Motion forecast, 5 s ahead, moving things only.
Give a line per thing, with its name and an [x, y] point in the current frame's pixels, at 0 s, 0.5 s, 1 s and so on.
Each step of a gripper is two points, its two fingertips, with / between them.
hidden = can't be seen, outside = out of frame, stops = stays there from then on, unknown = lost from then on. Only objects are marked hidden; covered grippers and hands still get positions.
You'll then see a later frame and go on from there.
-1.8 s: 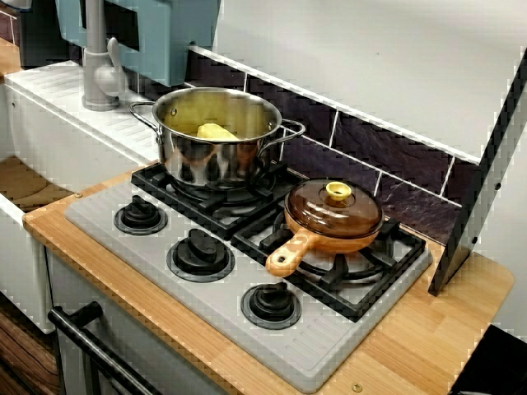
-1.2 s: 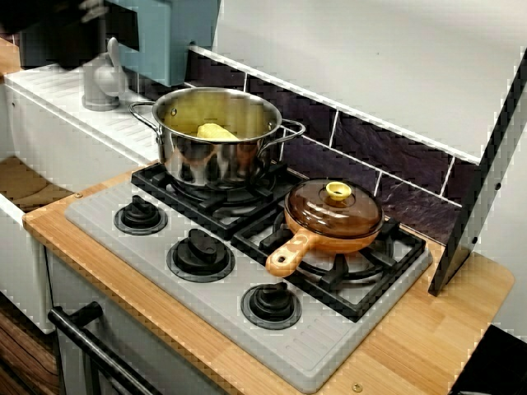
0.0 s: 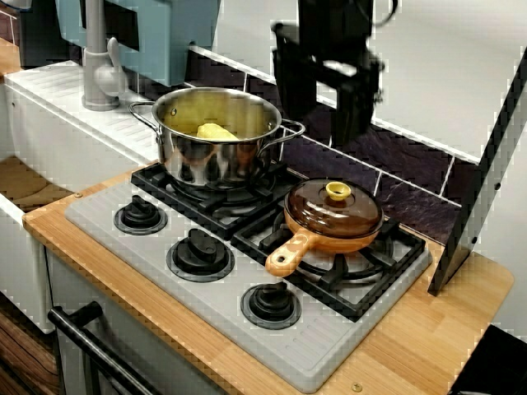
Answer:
black robot gripper: [295, 118]/[343, 145] [329, 140]/[376, 166] [332, 151]/[375, 177] [327, 163]/[368, 191] [322, 170]/[361, 199] [315, 167]/[353, 196] [311, 177]/[351, 206] [312, 176]/[352, 205] [315, 177]/[354, 207] [316, 178]/[353, 206] [318, 183]/[348, 206]

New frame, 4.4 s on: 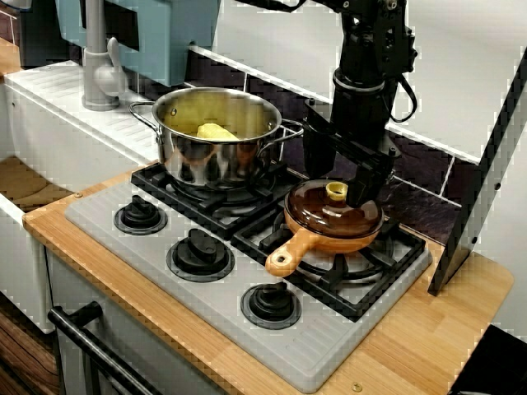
glass lid with yellow knob: [334, 207] [333, 207] [331, 207] [332, 187] [335, 152] [322, 122] [289, 97] [241, 76] [211, 67] [215, 70] [211, 77]
black robot gripper: [315, 177]/[354, 207] [317, 182]/[349, 206] [319, 187]/[344, 205] [320, 169]/[342, 183] [318, 134]/[344, 148] [305, 104]/[331, 116] [272, 80]/[299, 91] [223, 59]/[251, 68] [194, 53]/[221, 60] [198, 56]/[224, 64] [195, 63]/[222, 70]

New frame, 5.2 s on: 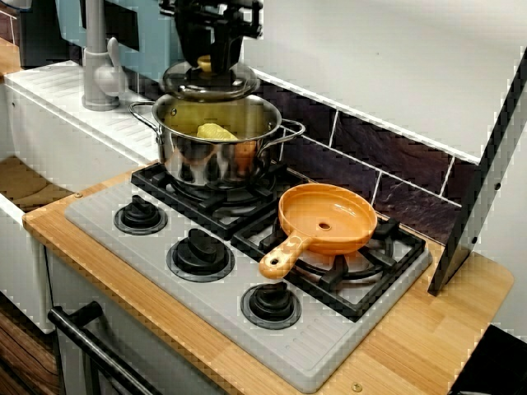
glass lid with yellow knob: [209, 81] [198, 84] [182, 77] [176, 80] [171, 82] [168, 87] [166, 93] [163, 98] [166, 102] stops
black robot gripper: [193, 66]/[220, 73] [180, 69]/[208, 77] [164, 63]/[191, 70] [159, 65]/[186, 73] [155, 67]/[181, 76] [153, 72]/[178, 81] [152, 78]/[177, 87] [149, 84]/[174, 93] [151, 87]/[176, 96] [151, 88]/[181, 98] [142, 86]/[188, 101]

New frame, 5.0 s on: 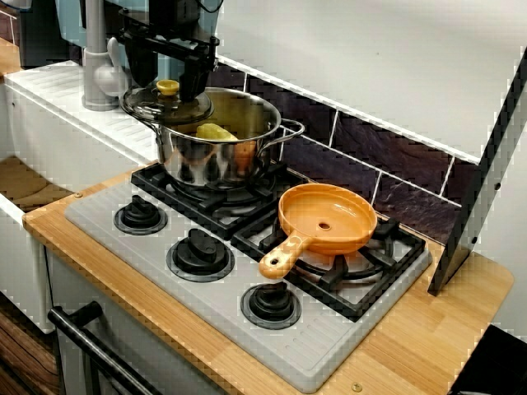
glass lid with yellow knob: [167, 104] [167, 104] [166, 104] [164, 104] [135, 113] hidden hidden hidden hidden hidden hidden
black robot gripper: [142, 86]/[188, 101] [142, 84]/[187, 100] [144, 81]/[189, 96] [148, 82]/[186, 95] [161, 86]/[171, 91] [163, 87]/[178, 93] [162, 91]/[203, 104] [193, 83]/[239, 101] [225, 95]/[273, 117] [236, 128]/[285, 151] [247, 160]/[296, 186]

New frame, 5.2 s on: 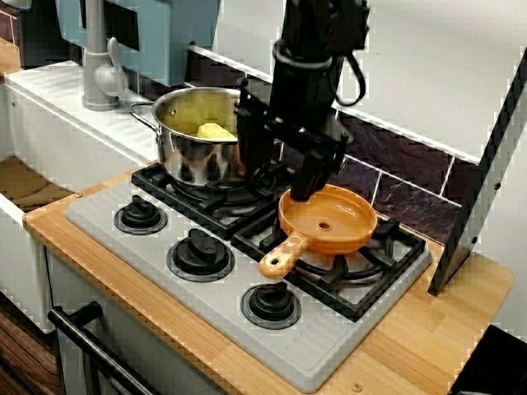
orange frying pan: [320, 226] [320, 226] [320, 226] [320, 226] [320, 226] [320, 226] [320, 226] [319, 227] [317, 226] [315, 222] [319, 209]
black robot gripper: [252, 173]/[301, 200] [253, 192]/[303, 220] [254, 210]/[305, 240] [257, 225]/[308, 256] [255, 230]/[308, 258] [253, 239]/[308, 266] [253, 253]/[306, 281] [257, 262]/[300, 286] [259, 260]/[293, 282] [257, 253]/[292, 277] [262, 241]/[296, 264]

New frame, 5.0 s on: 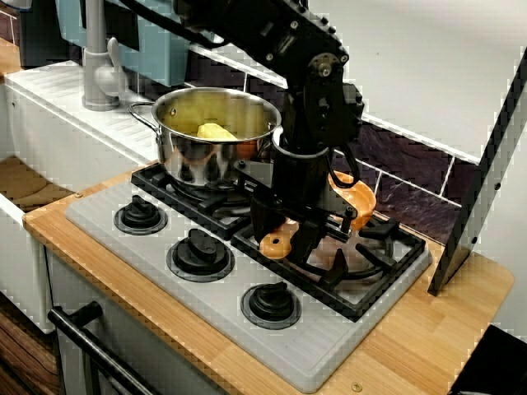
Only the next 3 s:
orange frying pan: [319, 209] [324, 192] [328, 179] [336, 159] [343, 136] [352, 109] [358, 90]
black robot gripper: [262, 241]/[296, 264] [265, 223]/[302, 245] [269, 209]/[307, 230] [276, 189]/[315, 209] [283, 168]/[323, 186] [290, 143]/[332, 159] [295, 123]/[338, 138]

